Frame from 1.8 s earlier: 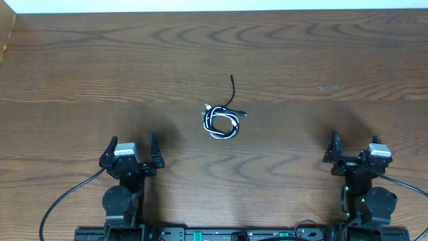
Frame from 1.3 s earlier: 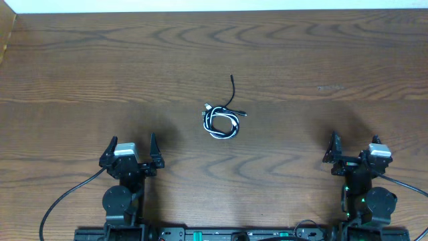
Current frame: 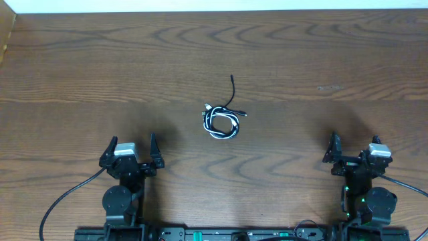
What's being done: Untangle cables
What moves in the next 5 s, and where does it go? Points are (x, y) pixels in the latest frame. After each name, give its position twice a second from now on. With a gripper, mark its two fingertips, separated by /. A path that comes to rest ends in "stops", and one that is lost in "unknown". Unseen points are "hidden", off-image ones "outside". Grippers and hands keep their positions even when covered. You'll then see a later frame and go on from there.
robot's left gripper: (117, 138)/(153, 135) (117, 138)/(153, 135) (117, 138)/(153, 135) (117, 138)/(153, 135) (117, 138)/(153, 135) (117, 138)/(153, 135) (118, 137)/(153, 134) (119, 131)/(155, 130) (136, 114)/(170, 114) (149, 111)/(179, 106) (160, 101)/(168, 99)
robot's right gripper: (335, 132)/(372, 136) (335, 132)/(372, 136) (335, 132)/(372, 136) (335, 132)/(372, 136) (335, 132)/(372, 136) (335, 132)/(372, 136) (333, 132)/(370, 136) (332, 128)/(374, 124) (340, 110)/(385, 103) (320, 68)/(354, 59) (295, 74)/(318, 71)

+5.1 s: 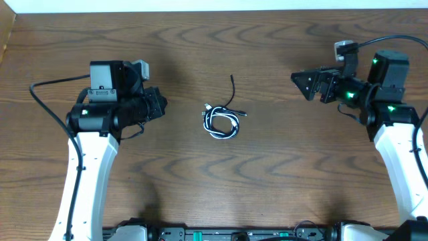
white cable: (221, 122) (221, 122) (221, 122) (221, 122) (221, 122) (221, 122) (218, 123) (215, 126) (211, 129) stops
black cable: (224, 116) (224, 116) (224, 116) (224, 116) (224, 116) (224, 116) (222, 118) (219, 119) (215, 122) (213, 124) (215, 126)
robot's left gripper: (164, 100)/(165, 100) (185, 113)/(186, 113) (191, 118)/(192, 118) (191, 117)/(192, 116) (190, 116)/(193, 115) (192, 120)/(200, 117) (204, 129)/(213, 126) (204, 130)/(205, 130) (191, 135)/(195, 135) (186, 130)/(198, 128) (194, 134)/(206, 132)
robot's right gripper: (292, 75)/(314, 72) (292, 76)/(292, 76) (260, 92)/(260, 92) (252, 106)/(252, 106) (241, 117)/(242, 117) (237, 114)/(250, 114) (236, 112)/(251, 112) (233, 114)/(246, 115) (225, 124)/(229, 123) stops

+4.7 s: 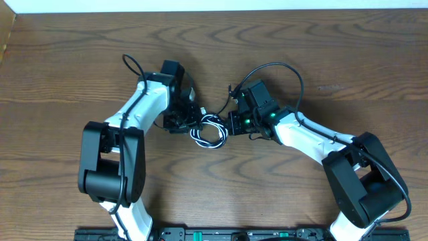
white cable: (209, 130) (211, 131) (218, 118) (225, 116) (224, 116) (225, 115) (225, 115) (228, 117) (231, 118) (233, 117) (235, 116)
black cable: (213, 125) (216, 127) (223, 114) (228, 110) (228, 112) (228, 111) (229, 109) (233, 112) (236, 113) stops
robot's left gripper: (190, 131)/(203, 129) (199, 135)/(201, 135) (204, 120)/(205, 120) (215, 114)/(216, 115) (213, 114)/(214, 114) (213, 114)/(214, 114) (213, 114)/(214, 114) (216, 117)/(217, 117) (220, 118)/(221, 118) (222, 118)/(224, 118) (222, 115)/(223, 115)
robot's right gripper: (224, 124)/(225, 124) (223, 123)/(228, 122) (249, 95)/(260, 99) (242, 89)/(252, 96) (239, 93)/(247, 99) (241, 95)/(253, 99) (256, 96)/(269, 103) (251, 86)/(257, 87) (250, 86)/(253, 87) (248, 93)/(248, 93) (235, 101)/(235, 101)

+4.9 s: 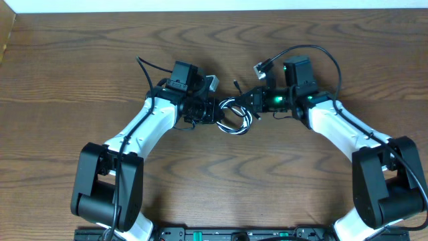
white cable: (235, 116) (235, 116) (235, 117) (235, 121) (234, 125) (234, 128) (235, 127) (236, 126) (242, 127) stops
black cable: (237, 112) (237, 112) (238, 112) (238, 115) (238, 119) (238, 122) (239, 122) (240, 121) (246, 123) stops
robot's left gripper: (222, 115)/(223, 115) (222, 115)/(223, 115) (223, 116)/(224, 116) (219, 116)/(230, 116) (205, 128)/(217, 128) (209, 126)/(222, 125) (210, 130)/(217, 129) (220, 122)/(222, 122) (233, 125)/(235, 125) (237, 119)/(239, 119) (210, 129)/(222, 125)
robot's right gripper: (235, 101)/(235, 101) (235, 100)/(235, 100) (231, 90)/(233, 90) (232, 95)/(247, 95) (240, 102)/(258, 103) (247, 110)/(259, 110) (246, 115)/(254, 114) (250, 119)/(258, 117) (250, 119)/(258, 117) (249, 124)/(262, 119) (245, 117)/(253, 114)

